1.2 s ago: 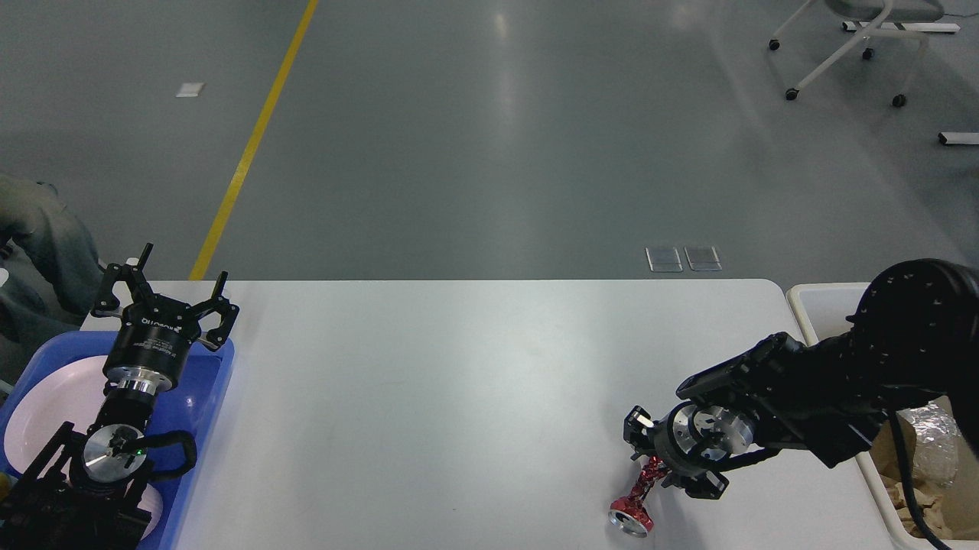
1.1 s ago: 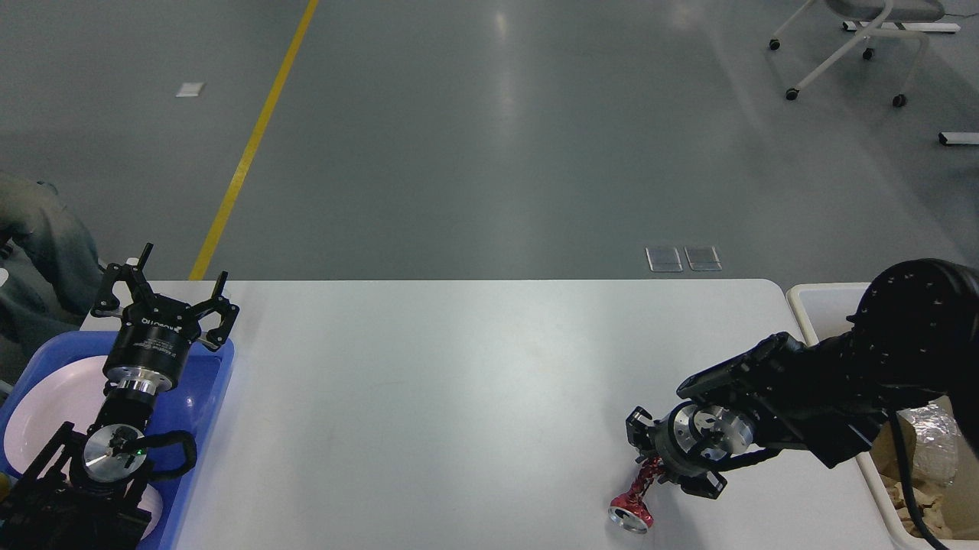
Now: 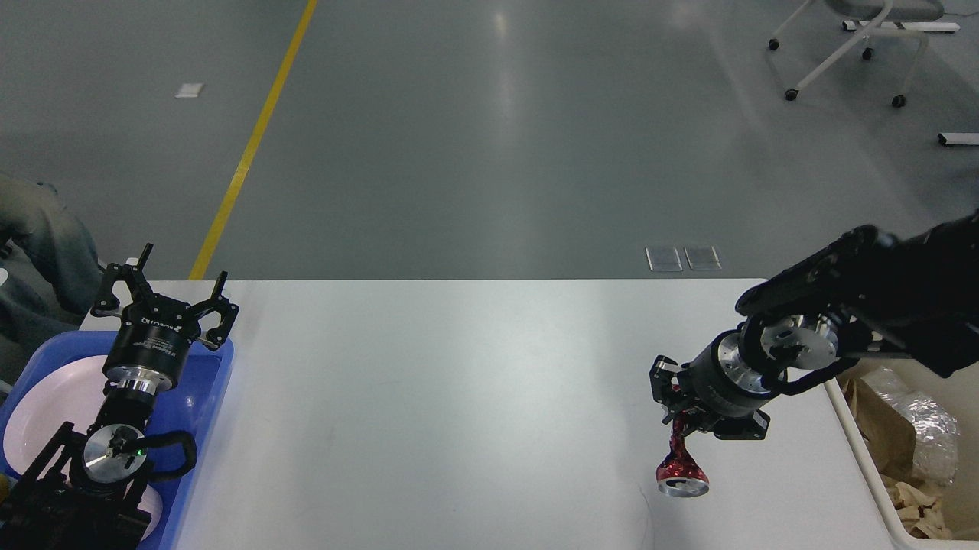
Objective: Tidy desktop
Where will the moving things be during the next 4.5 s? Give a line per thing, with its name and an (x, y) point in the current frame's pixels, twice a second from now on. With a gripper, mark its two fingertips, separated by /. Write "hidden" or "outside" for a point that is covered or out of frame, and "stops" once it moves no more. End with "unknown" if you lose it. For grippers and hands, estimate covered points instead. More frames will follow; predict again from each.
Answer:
crushed red can: (681, 455) (793, 412) (915, 379) hidden (951, 435) (949, 445) (932, 468) (917, 480) stops
robot's right gripper: (673, 422)/(673, 422) (713, 378)/(713, 378) (877, 316)/(877, 316) outside (961, 435)/(961, 435) (929, 421)/outside (932, 415)/outside (937, 250)/(915, 308) (831, 174)/(775, 219) (809, 264)/(751, 297)

